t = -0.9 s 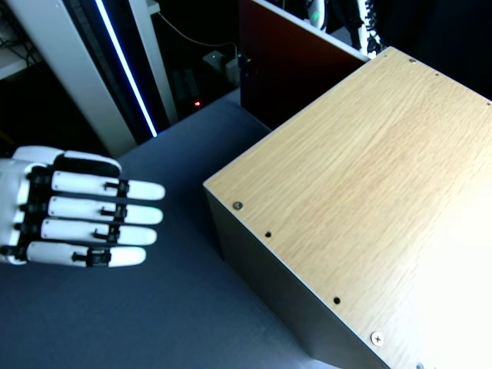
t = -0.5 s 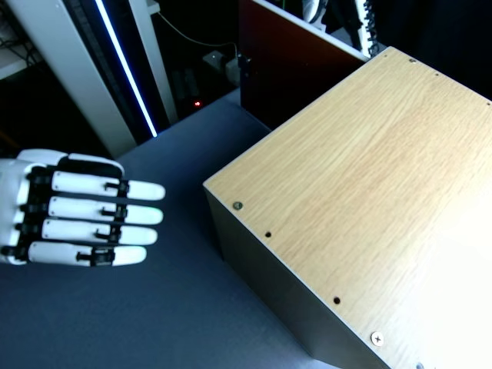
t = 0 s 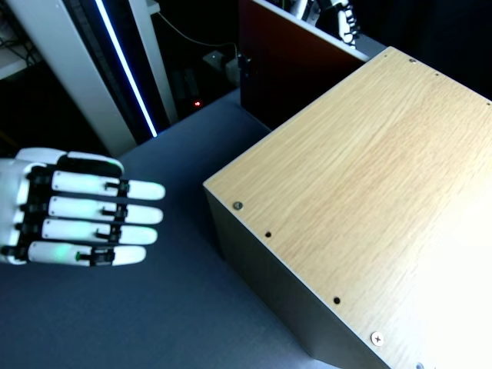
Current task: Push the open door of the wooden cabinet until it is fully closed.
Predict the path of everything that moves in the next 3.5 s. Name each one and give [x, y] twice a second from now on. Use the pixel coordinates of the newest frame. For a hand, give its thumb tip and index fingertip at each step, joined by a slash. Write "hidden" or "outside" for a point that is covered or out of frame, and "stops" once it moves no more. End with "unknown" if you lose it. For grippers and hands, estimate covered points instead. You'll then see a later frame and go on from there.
reddish-brown cabinet door: [296, 75] [282, 96] [268, 116] [265, 124] [271, 143] hidden hidden hidden
right robot hand: [294, 23]/[346, 54] [281, 33]/[328, 66] [269, 43]/[310, 79] [262, 57]/[299, 88] [253, 69]/[283, 103] [256, 67]/[290, 106] [262, 62]/[302, 106] [266, 58]/[310, 106]

